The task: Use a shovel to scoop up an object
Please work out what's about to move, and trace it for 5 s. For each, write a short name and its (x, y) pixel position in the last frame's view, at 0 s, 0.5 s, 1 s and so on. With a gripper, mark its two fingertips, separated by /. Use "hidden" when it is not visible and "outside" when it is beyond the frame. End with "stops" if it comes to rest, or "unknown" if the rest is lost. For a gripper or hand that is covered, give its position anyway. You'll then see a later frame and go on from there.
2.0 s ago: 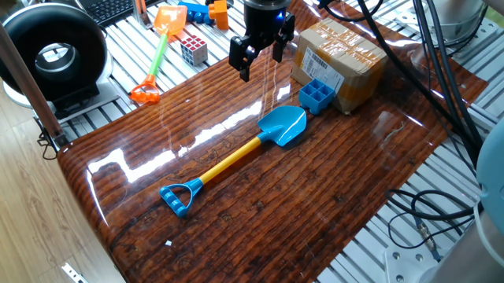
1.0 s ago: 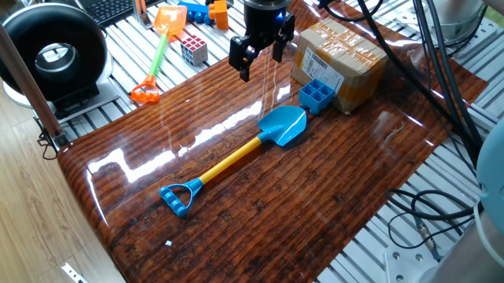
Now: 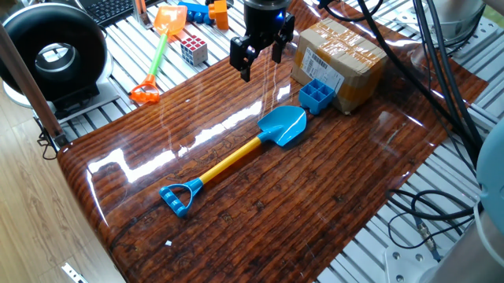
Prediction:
gripper: (250, 80)/(269, 69) (250, 81)/(266, 71) (247, 86)/(262, 75) (246, 94)/(256, 81) (243, 109)/(247, 92) (239, 123)/(236, 104) (234, 139)/(226, 121) (237, 141)/(227, 124) (238, 140)/(227, 123) (240, 140)/(229, 124) (240, 145)/(229, 129)

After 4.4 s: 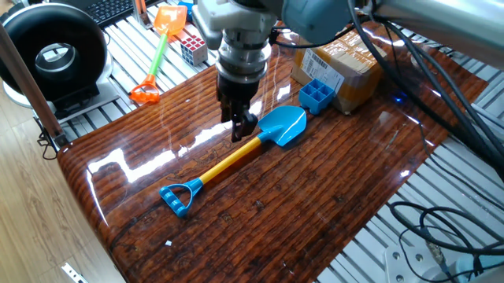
gripper: (238, 141)/(227, 124) (238, 139)/(228, 123) (240, 141)/(229, 125) (239, 146)/(229, 130) (239, 149)/(229, 134) (240, 150)/(230, 135) (241, 151)/(232, 136) (242, 157)/(232, 140) (245, 156)/(234, 135) (240, 159)/(227, 138) (233, 166)/(220, 145)

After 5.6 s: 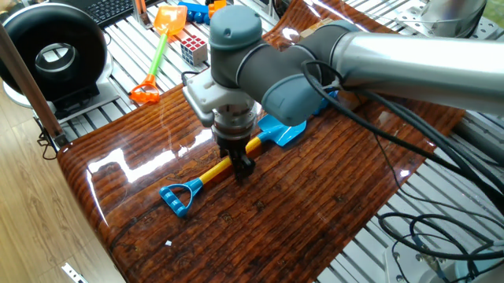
blue toy shovel with yellow shaft: (235, 157) (235, 157) (237, 158) (237, 158) (240, 160) (239, 159) (239, 159) (239, 159) (236, 147) (231, 142) (231, 141)
gripper: (239, 176)/(226, 157) (241, 177)/(228, 158) (240, 177)/(229, 161) (237, 176)/(231, 166) (233, 171)/(232, 169) (230, 170)/(229, 169) (228, 170)/(228, 169) (222, 171)/(222, 171) (227, 161)/(227, 161) (223, 156)/(223, 156) (222, 151)/(222, 151)

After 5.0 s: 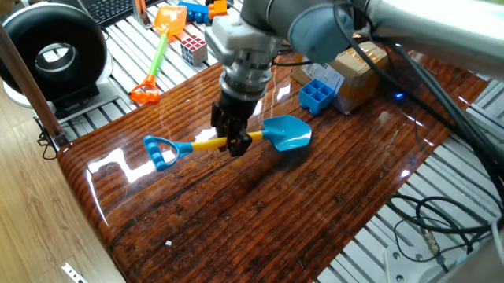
blue toy shovel with yellow shaft: (231, 141) (232, 138) (232, 138) (230, 132) (226, 133) (228, 132) (231, 130) (232, 129) stops
gripper: (222, 150)/(222, 150) (226, 149)/(226, 149) (229, 145)/(228, 145) (226, 144)/(226, 143) (223, 144)/(223, 144) (227, 142)/(227, 142) (227, 140)/(227, 140) (224, 141)/(224, 141) (226, 139)/(225, 138) (229, 136)/(229, 136) (235, 135)/(235, 134)

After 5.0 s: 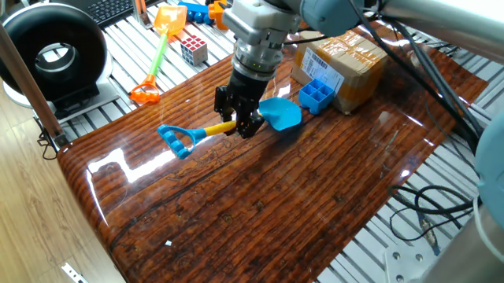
blue toy shovel with yellow shaft: (232, 126) (247, 122) (247, 122) (252, 123) (252, 123) (249, 125) (245, 127) (245, 128) (248, 132) (248, 132) (252, 134)
blue toy building block: (317, 97) (317, 97) (317, 97) (322, 99) (322, 99) (323, 102) (324, 105) (325, 106) stops
gripper: (227, 137)/(227, 137) (232, 135)/(232, 135) (239, 134)/(239, 134) (247, 133)/(246, 133) (251, 135)/(251, 135) (252, 137)/(251, 137) (247, 138)/(246, 138) (242, 139)/(242, 139) (239, 141)/(238, 141) (241, 144)/(240, 144) (244, 147)/(244, 147)

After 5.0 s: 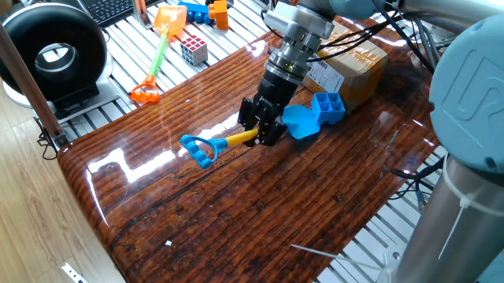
blue toy shovel with yellow shaft: (252, 134) (266, 140) (270, 141) (270, 141) (270, 141) (276, 144) (281, 144) (281, 143) (280, 142) (276, 142) (273, 141)
blue toy building block: (328, 108) (332, 110) (335, 110) (335, 110) (335, 110) (346, 121) (355, 131) (358, 139) (357, 144) (354, 149) (352, 152)
gripper: (252, 151)/(252, 151) (259, 154)/(258, 154) (264, 157)/(263, 156) (263, 158)/(262, 158) (263, 159)/(263, 158) (264, 160)/(264, 160) (265, 160)/(265, 160) (265, 158)/(265, 158) (265, 156)/(265, 156) (261, 155)/(261, 155) (255, 152)/(255, 151)

